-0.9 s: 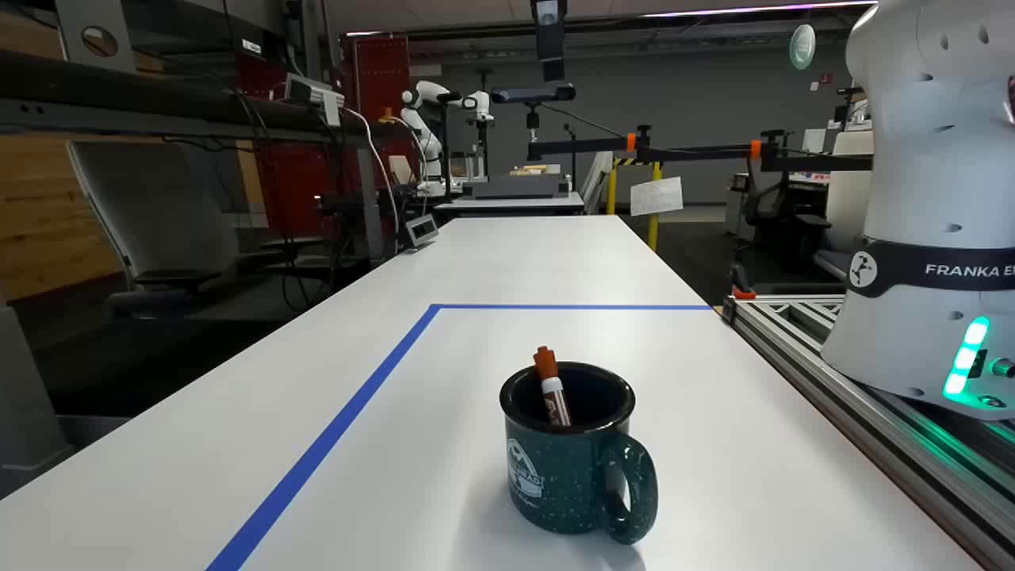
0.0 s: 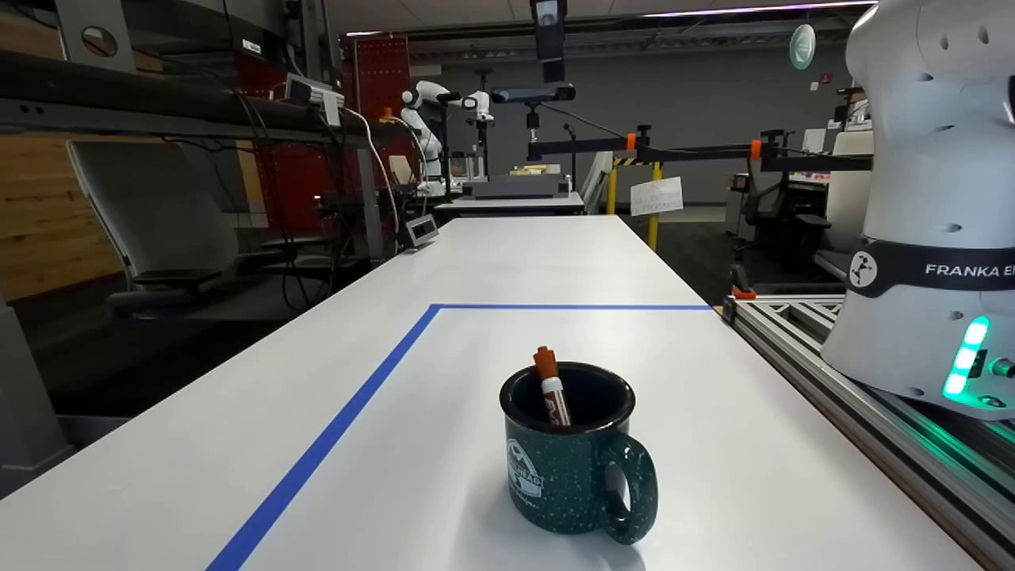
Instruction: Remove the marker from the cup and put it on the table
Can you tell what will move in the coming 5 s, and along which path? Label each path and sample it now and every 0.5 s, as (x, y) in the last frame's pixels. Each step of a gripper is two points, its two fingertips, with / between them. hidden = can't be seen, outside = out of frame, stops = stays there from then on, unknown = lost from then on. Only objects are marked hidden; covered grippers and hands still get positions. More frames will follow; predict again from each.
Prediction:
gripper: (554, 84)/(551, 63) (596, 89)/(588, 15) (698, 60)/outside (801, 70)/outside (802, 69)/outside (802, 69)/outside (687, 109)/outside (621, 213)/(513, 164) (612, 264)/(513, 232) (625, 283)/(526, 262) (613, 299)/(516, 285)

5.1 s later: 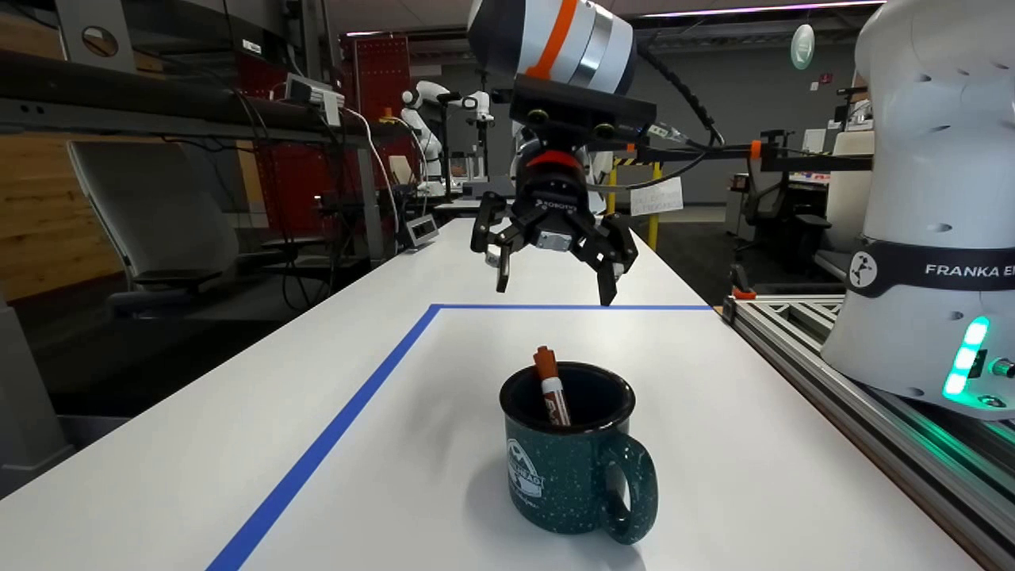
red-capped marker: (558, 419) (558, 419) (558, 419) (558, 419) (557, 398) (554, 358) (551, 319) (553, 323) (556, 333) (560, 344) (557, 359)
gripper: (608, 301)/(511, 288) (593, 321)/(495, 314) (584, 352)/(500, 353) (567, 366)/(508, 367) (560, 377)/(525, 378) (555, 363)/(533, 363) (571, 284)/(549, 281) (569, 238)/(552, 233) (580, 276)/(564, 270) (576, 322)/(560, 318) (573, 355)/(558, 352)

